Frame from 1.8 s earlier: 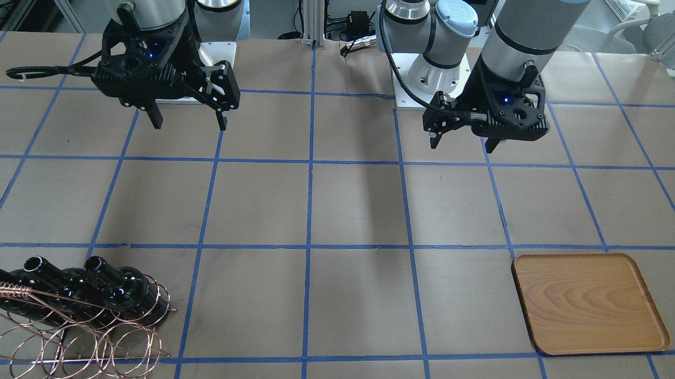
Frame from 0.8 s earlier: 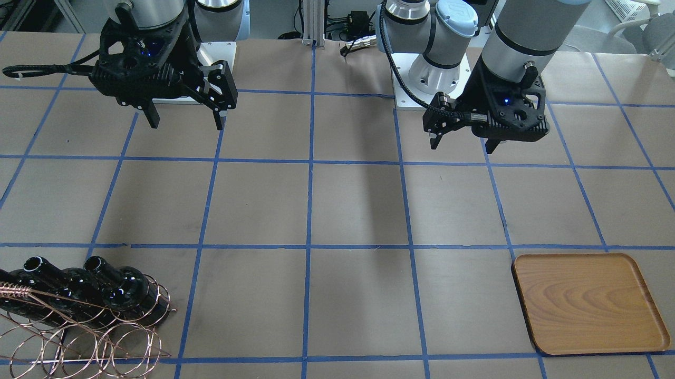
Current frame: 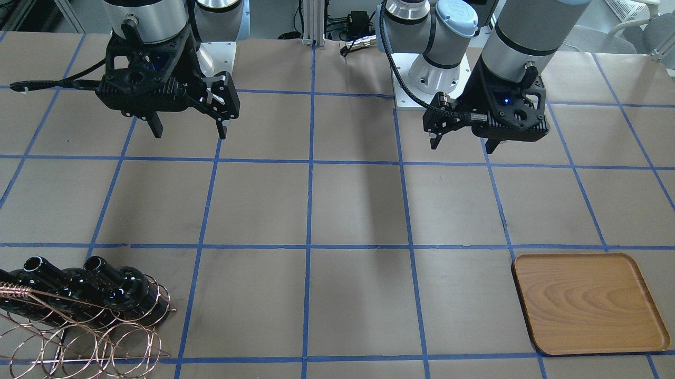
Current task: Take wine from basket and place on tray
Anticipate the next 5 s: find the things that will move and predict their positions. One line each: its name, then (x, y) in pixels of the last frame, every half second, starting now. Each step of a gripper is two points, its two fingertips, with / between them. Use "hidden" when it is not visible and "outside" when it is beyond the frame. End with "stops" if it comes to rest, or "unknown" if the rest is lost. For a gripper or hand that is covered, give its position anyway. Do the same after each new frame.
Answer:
dark wine bottle: (76, 292) (76, 292) (76, 292) (76, 292) (76, 292) (73, 290) (67, 287) (61, 284) (85, 254) (122, 211) (177, 202)
robot's right gripper: (224, 139)/(166, 138) (190, 163)/(132, 159) (100, 212)/(40, 208) (82, 244)/(22, 244) (82, 260)/(28, 261) (76, 265)/(39, 265) (59, 270)/(38, 269) (42, 264)/(21, 263) (26, 212)/(2, 211) (82, 162)/(60, 160) (193, 169)/(174, 167)

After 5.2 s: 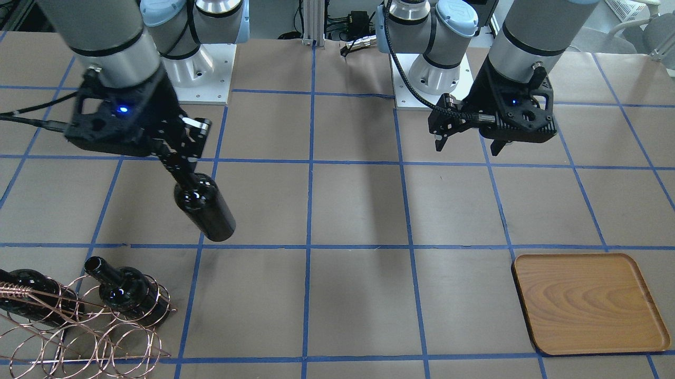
dark wine bottle: (202, 203) (279, 197) (352, 191) (359, 191) (366, 192) (372, 194) (368, 196) (365, 197) stops
robot's left gripper: (499, 153)/(449, 149) (522, 157)/(473, 154) (534, 158)/(485, 156) (548, 161)/(498, 157) (552, 163)/(503, 160) (553, 164)/(503, 162) (553, 164)/(504, 162) (553, 165)/(503, 162) (553, 165)/(503, 162) (552, 167)/(502, 164) (508, 164)/(456, 161)
robot's right gripper: (237, 177)/(219, 175) (330, 174)/(313, 171) (362, 161)/(346, 157) (369, 161)/(354, 157) (382, 164)/(367, 160) (383, 165)/(368, 161) (380, 165)/(364, 161) (377, 166)/(362, 162) (386, 167)/(352, 160) (371, 153)/(322, 144) (276, 136)/(219, 128)

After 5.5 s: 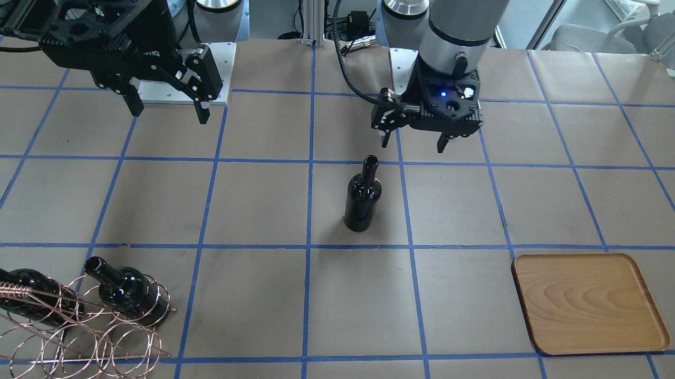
dark wine bottle: (363, 198) (363, 198) (363, 198) (364, 199) (365, 200) (416, 215) (482, 233) (531, 252) (575, 271) (620, 289) (620, 293)
robot's left gripper: (427, 148)/(377, 144) (397, 160)/(351, 155) (392, 168)/(351, 164) (388, 171)/(354, 167) (379, 172)/(364, 170) (399, 174)/(383, 173) (499, 196)/(480, 194) (613, 225)/(594, 223) (661, 246)/(642, 244) (666, 261)/(648, 259) (664, 265)/(645, 262)
robot's right gripper: (202, 119)/(142, 112) (192, 120)/(130, 114) (197, 127)/(137, 122) (191, 104)/(128, 100) (180, 96)/(118, 91) stops

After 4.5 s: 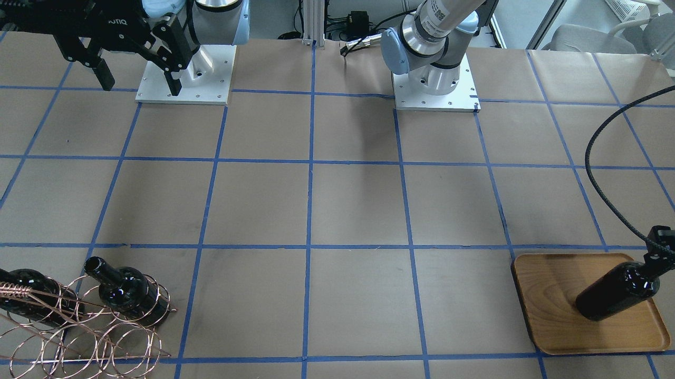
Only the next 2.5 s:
robot's left gripper: (666, 261)/(648, 259) (664, 265)/(645, 262) outside/(638, 250) (651, 220)/(596, 215) (547, 175)/(491, 171) (498, 143)/(444, 137)

